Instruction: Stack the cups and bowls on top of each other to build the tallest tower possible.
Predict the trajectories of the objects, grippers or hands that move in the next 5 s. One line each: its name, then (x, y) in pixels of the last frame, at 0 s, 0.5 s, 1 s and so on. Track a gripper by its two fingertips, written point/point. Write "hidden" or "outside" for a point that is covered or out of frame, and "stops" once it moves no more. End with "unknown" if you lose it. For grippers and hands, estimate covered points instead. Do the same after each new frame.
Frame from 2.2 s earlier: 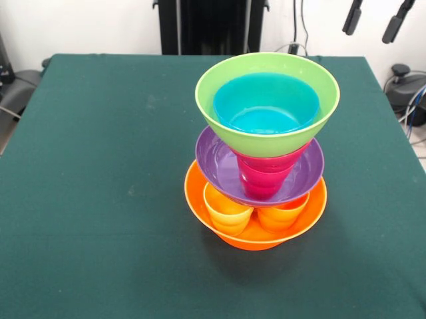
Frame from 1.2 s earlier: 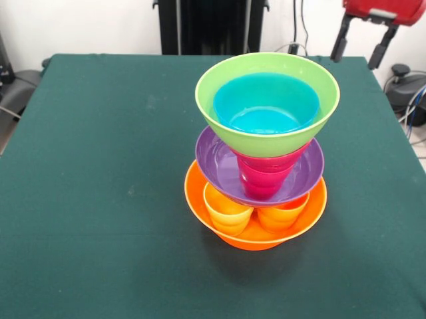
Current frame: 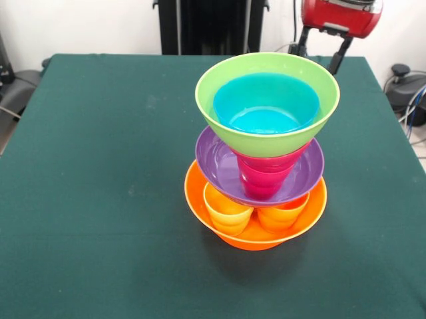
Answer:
red robot gripper with black fingers: (295, 68)/(330, 76) (280, 72)/(316, 80) (277, 75)/(314, 83) (280, 78)/(316, 85) (277, 77)/(313, 84) (268, 74)/(304, 81) (243, 79)/(279, 86) (226, 96)/(260, 103) (218, 114)/(250, 120) (206, 120)/(240, 122) (193, 129)/(227, 129)

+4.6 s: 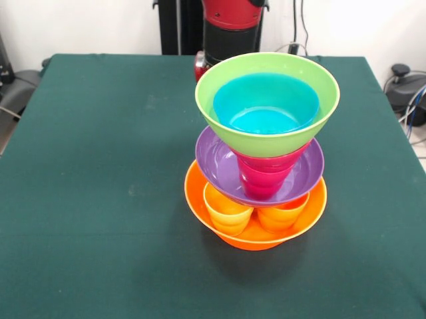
red robot gripper with black fingers: (204, 121)/(238, 123) (190, 131)/(224, 131) (183, 145)/(216, 143) (175, 156)/(208, 155) (169, 160)/(203, 160) (173, 166)/(206, 165) (175, 167)/(208, 168) (176, 167)/(209, 168) (178, 167)/(210, 168) stops

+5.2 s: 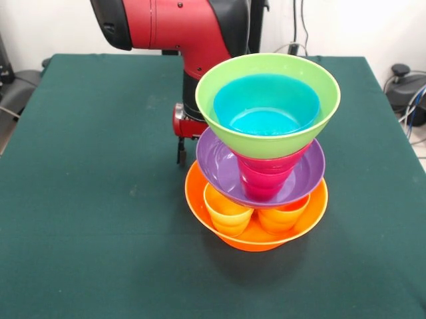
red robot gripper with black fingers: (181, 165)/(214, 167) (186, 165)/(218, 168) (192, 165)/(224, 168) (201, 165)/(234, 168) (205, 165)/(238, 168) (207, 165)/(239, 168) (207, 165)/(239, 168) (208, 164)/(240, 168) (208, 164)/(240, 168) (211, 164)/(243, 168) (215, 164)/(247, 168)

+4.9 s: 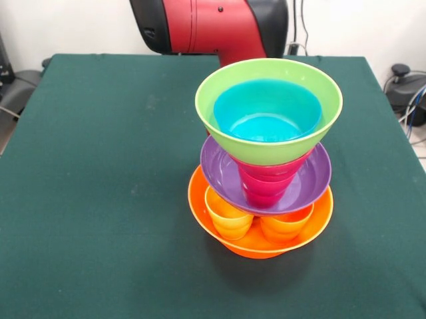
blue bowl: hidden hidden (329, 139) (326, 137) (330, 131) (339, 122) (345, 116) stops
red robot gripper with black fingers: (214, 164)/(246, 168) (218, 165)/(250, 169) (249, 169)/(281, 173) (266, 168)/(298, 172) (278, 158)/(310, 162) (301, 143)/(332, 146) (324, 138)/(355, 140) (338, 141)/(370, 141) (361, 133)/(395, 134) (369, 123)/(404, 126) (347, 120)/(381, 124)

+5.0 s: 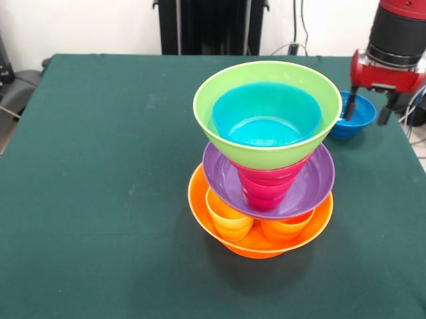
blue bowl: (348, 115) (348, 115) (348, 115) (348, 115) (348, 114) (347, 113) (346, 113) (344, 113) (345, 92) (360, 54) (389, 8)
red robot gripper with black fingers: (347, 120)/(381, 124) (334, 118)/(368, 125) (345, 117)/(378, 124) (346, 118)/(378, 125) (342, 121)/(371, 131) (343, 122)/(369, 135) (351, 120)/(367, 132) (357, 117)/(366, 127) (359, 99)/(369, 106) (375, 64)/(388, 70) (407, 16)/(421, 23)

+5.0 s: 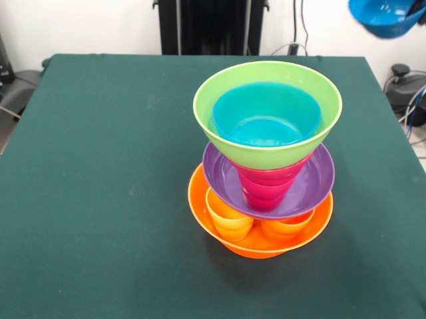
blue bowl: (389, 8) (405, 0) (389, 0) (359, 28) (317, 67) (294, 85) (291, 86) (284, 79) (256, 52) (236, 46) (240, 65)
red robot gripper with black fingers: (407, 16)/(421, 23) (425, 0)/(425, 0) (418, 0)/(425, 3) (394, 18)/(404, 53) (349, 68)/(361, 98) (325, 89)/(337, 118) (321, 90)/(334, 118) (316, 80)/(328, 111) (292, 46)/(300, 86) (272, 36)/(282, 80) (276, 55)/(286, 98)

